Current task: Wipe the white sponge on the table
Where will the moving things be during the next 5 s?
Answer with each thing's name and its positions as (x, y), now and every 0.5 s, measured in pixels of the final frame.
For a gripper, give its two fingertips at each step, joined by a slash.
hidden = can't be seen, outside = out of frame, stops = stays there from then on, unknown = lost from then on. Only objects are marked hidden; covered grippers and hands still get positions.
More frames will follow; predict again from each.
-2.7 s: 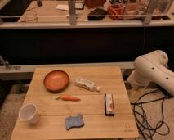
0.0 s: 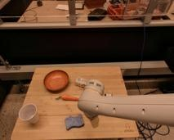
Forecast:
blue sponge: (74, 122) (74, 122) (73, 122) (71, 122) stops
robot's right gripper: (98, 124)/(87, 103) (93, 129)/(83, 110) (86, 128)/(76, 111) (82, 118)/(76, 108) (79, 113)/(78, 112) (81, 111)/(80, 110) (81, 108)/(80, 107) (80, 106)/(80, 105) (86, 111)/(80, 103) (81, 117)/(67, 105) (82, 120)/(62, 117)

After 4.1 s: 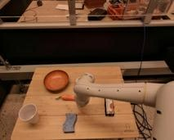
blue sponge: (70, 123) (70, 123) (70, 123) (70, 123) (69, 123) (68, 123) (69, 121) (71, 118) (73, 118) (75, 117) (77, 117)
robot's right gripper: (85, 112)/(78, 102) (81, 118)/(65, 107) (82, 120)/(62, 118) (81, 122)/(64, 120) (74, 121)/(68, 120) (73, 121)/(70, 120) (72, 120)/(71, 119) (75, 116)/(74, 115) (78, 111)/(77, 111) (84, 105)/(83, 105) (88, 105)/(87, 105)

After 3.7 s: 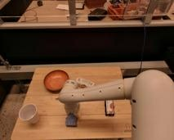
blue sponge: (71, 118) (74, 118) (76, 117) (78, 117) (80, 117) (82, 116) (84, 116) (86, 116) (85, 119) (80, 126) (74, 127)
robot's right gripper: (75, 116)/(74, 115) (80, 106)/(79, 106) (86, 107)/(85, 106) (90, 106)/(89, 105) (90, 107)/(89, 107) (89, 108)/(88, 108) (89, 108)/(88, 107) (89, 109)/(88, 109) (89, 115)/(87, 115) (83, 122)/(81, 122) (77, 122)/(75, 122)

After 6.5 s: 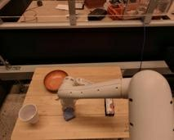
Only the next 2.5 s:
blue sponge: (69, 112) (75, 112) (88, 113) (89, 118) (84, 122) (79, 127)
robot's right gripper: (70, 109)/(69, 109) (75, 108)/(74, 108) (90, 108)/(89, 108) (91, 113)/(90, 113) (86, 120)/(85, 120) (81, 123)/(80, 123)

